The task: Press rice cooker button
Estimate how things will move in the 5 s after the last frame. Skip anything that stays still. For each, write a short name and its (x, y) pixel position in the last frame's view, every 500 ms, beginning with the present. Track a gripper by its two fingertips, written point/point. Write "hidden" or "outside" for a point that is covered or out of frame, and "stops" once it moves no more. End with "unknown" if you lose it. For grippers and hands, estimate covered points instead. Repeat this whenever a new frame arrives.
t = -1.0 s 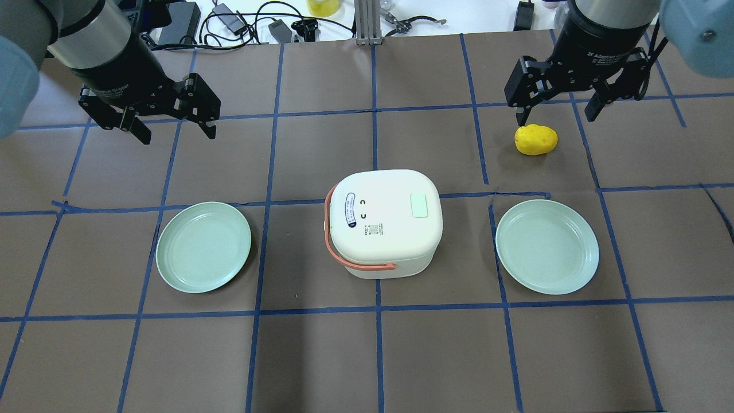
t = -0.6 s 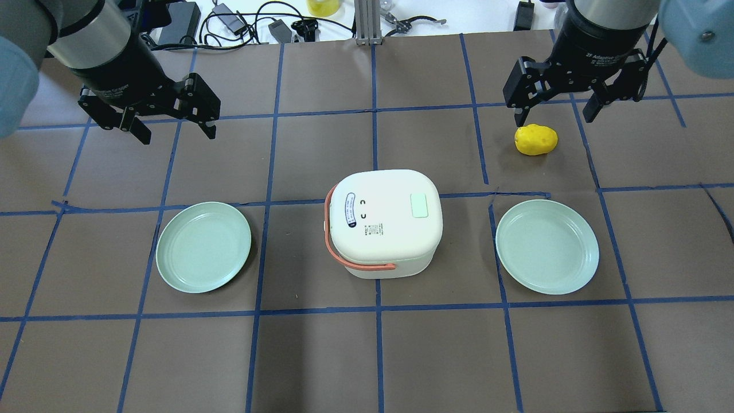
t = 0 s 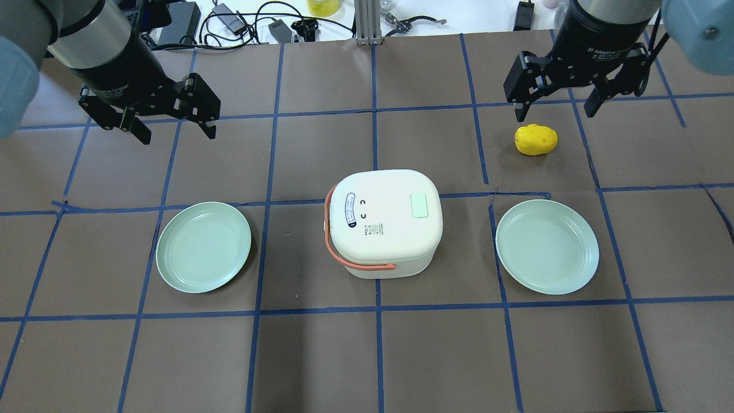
robot's right gripper: (521, 116)/(586, 112) (518, 116)/(581, 112) (516, 118)/(579, 115) (508, 124)/(567, 122) (490, 147)/(499, 147) (454, 166)/(454, 166) (433, 183)/(433, 183) (427, 196)/(427, 196) stops

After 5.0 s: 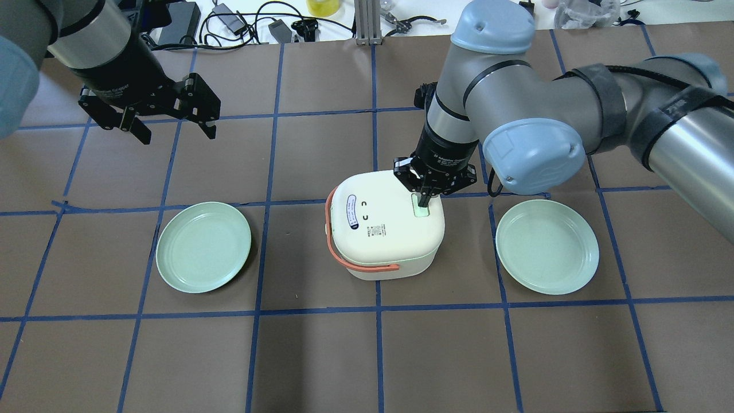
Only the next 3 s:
robot's right gripper: (423, 201)/(423, 201) (413, 167)/(432, 171) (425, 120)/(481, 130) (484, 101)/(543, 107) (512, 106)/(574, 107) stops

